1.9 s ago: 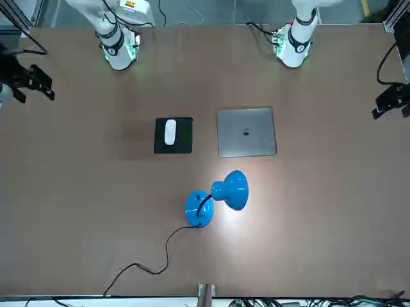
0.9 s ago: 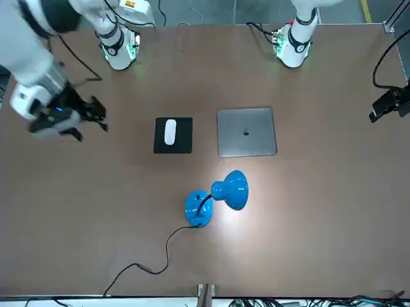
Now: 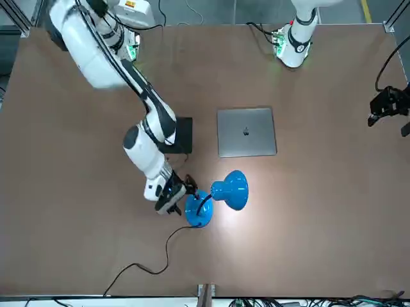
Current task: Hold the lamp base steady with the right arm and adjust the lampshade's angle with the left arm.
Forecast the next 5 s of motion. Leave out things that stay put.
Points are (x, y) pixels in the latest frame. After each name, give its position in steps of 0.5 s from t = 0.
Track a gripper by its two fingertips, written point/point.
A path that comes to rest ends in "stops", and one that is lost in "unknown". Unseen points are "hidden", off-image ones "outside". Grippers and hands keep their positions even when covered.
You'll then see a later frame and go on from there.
left gripper: (198, 198)/(181, 215) (204, 208)/(188, 224) (206, 212)/(194, 226) (206, 213)/(197, 224) (205, 215)/(198, 224) (204, 216)/(199, 224) stops
right gripper: (369, 126)/(403, 136) (356, 138)/(389, 154) (337, 153)/(366, 177) (315, 155)/(339, 183) (289, 156)/(312, 185) (264, 158)/(284, 187) (238, 161)/(257, 189) (233, 168)/(253, 196) (233, 168)/(253, 196) (228, 170)/(244, 201) (216, 175)/(228, 206)

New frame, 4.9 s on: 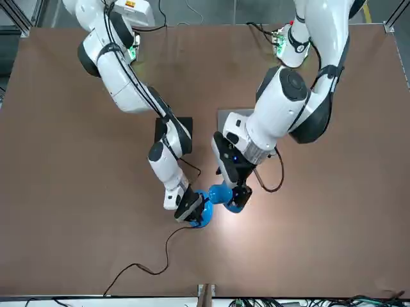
right gripper: (217, 174)/(228, 205) (215, 179)/(225, 210) (212, 184)/(223, 216) (208, 183)/(218, 214) (207, 183)/(217, 213) (207, 185)/(215, 211) (208, 186)/(214, 208) (209, 186)/(214, 207) (209, 185)/(215, 207) stops

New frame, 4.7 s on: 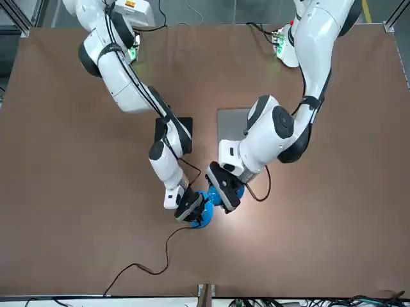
blue lampshade: (227, 189) (226, 187) (225, 185) (224, 184) (223, 183) (222, 182) (221, 182) (221, 182) stops
right gripper: (209, 185)/(217, 206) (208, 187)/(218, 207) (208, 189)/(220, 208) (207, 192)/(221, 209) (207, 194)/(222, 211) (206, 196)/(221, 212) (206, 195)/(221, 212) (205, 193)/(221, 210) (203, 192)/(223, 211) (204, 189)/(226, 209) (213, 176)/(236, 194)

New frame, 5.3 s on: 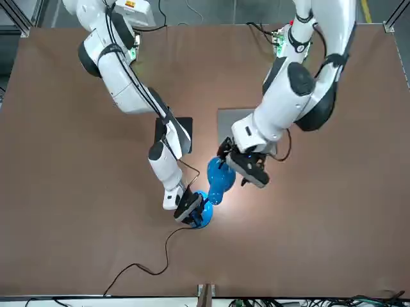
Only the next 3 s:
left gripper: (202, 219)/(198, 226) (203, 220)/(196, 228) (204, 219)/(194, 229) (207, 214)/(191, 229) (200, 202)/(182, 220) (167, 191)/(147, 204) (127, 157)/(104, 166)
right gripper: (219, 168)/(242, 185) (290, 154)/(317, 165) (351, 141)/(381, 145) (373, 129)/(402, 131) (379, 123)/(408, 122) (374, 126)/(403, 123) (375, 129)/(404, 124)

